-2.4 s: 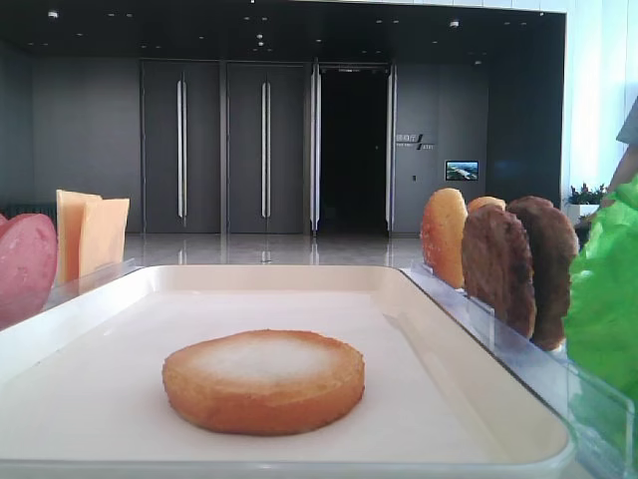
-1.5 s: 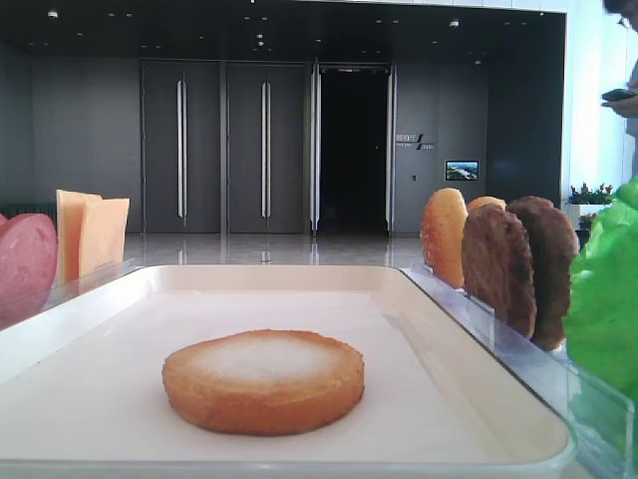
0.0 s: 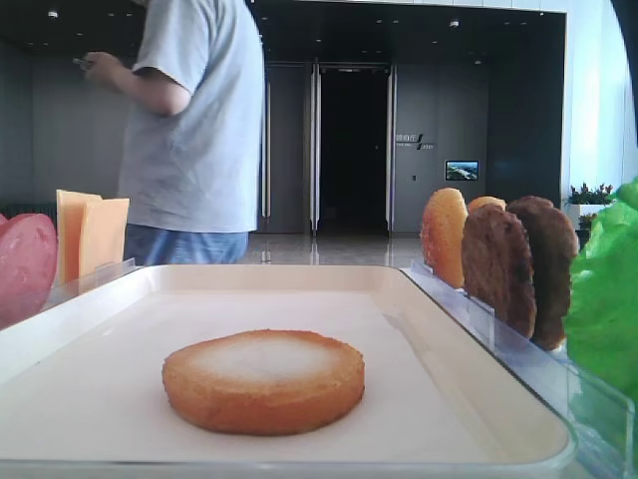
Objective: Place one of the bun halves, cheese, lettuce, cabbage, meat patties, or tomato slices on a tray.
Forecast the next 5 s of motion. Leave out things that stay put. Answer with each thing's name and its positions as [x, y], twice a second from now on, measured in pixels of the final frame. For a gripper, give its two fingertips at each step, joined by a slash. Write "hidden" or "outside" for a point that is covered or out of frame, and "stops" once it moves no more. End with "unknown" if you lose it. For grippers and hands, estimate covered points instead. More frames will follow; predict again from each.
green lettuce leaf: [616, 311] [622, 301] [593, 262] [440, 141] [299, 63] [209, 28] [157, 4] [177, 0] [176, 70] [171, 149] [166, 223]
robot's right gripper: outside outside outside outside outside outside outside outside outside [167, 81]/[169, 83] [184, 137]/[186, 140]

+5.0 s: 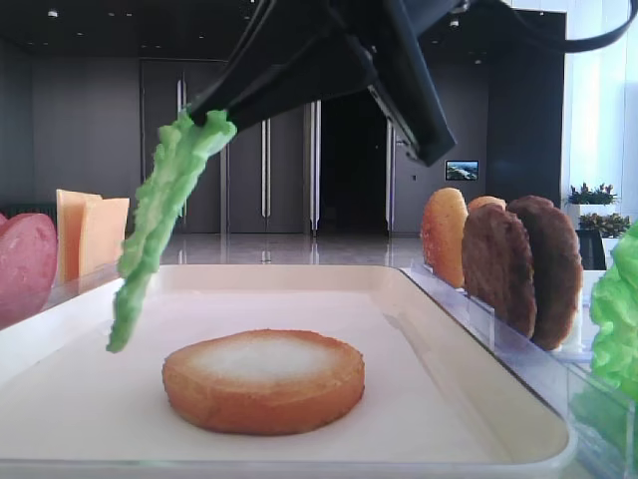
green lettuce leaf: [165, 222] [176, 235] [187, 248] [200, 259] [209, 263] [211, 276] [218, 294] [212, 315] [215, 334] [223, 350] [227, 361]
robot's right gripper: [177, 136]/[179, 138] [190, 140]/[192, 142] [207, 164]/[209, 167] [224, 189]/[226, 191] [236, 190]/[237, 192] [236, 190]/[237, 192] [248, 206]/[255, 215] [242, 199]/[258, 218] [233, 188]/[273, 236] [248, 164]/[317, 233] [320, 124]/[387, 176]

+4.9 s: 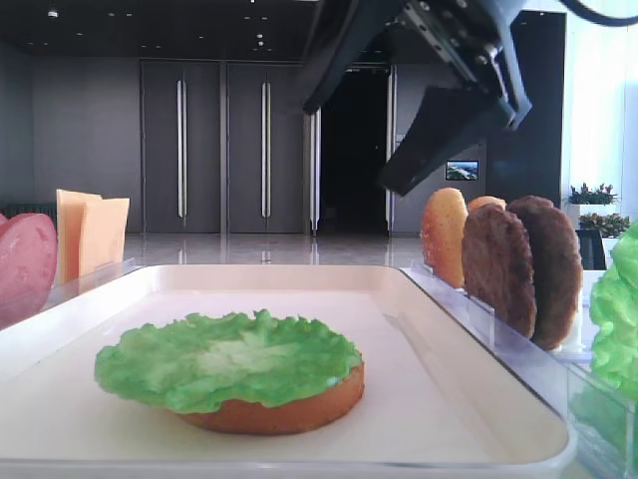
robot's right gripper: [291, 134]/[359, 195] [415, 98]/[482, 116] [488, 55]/[556, 59] outside outside outside outside stops

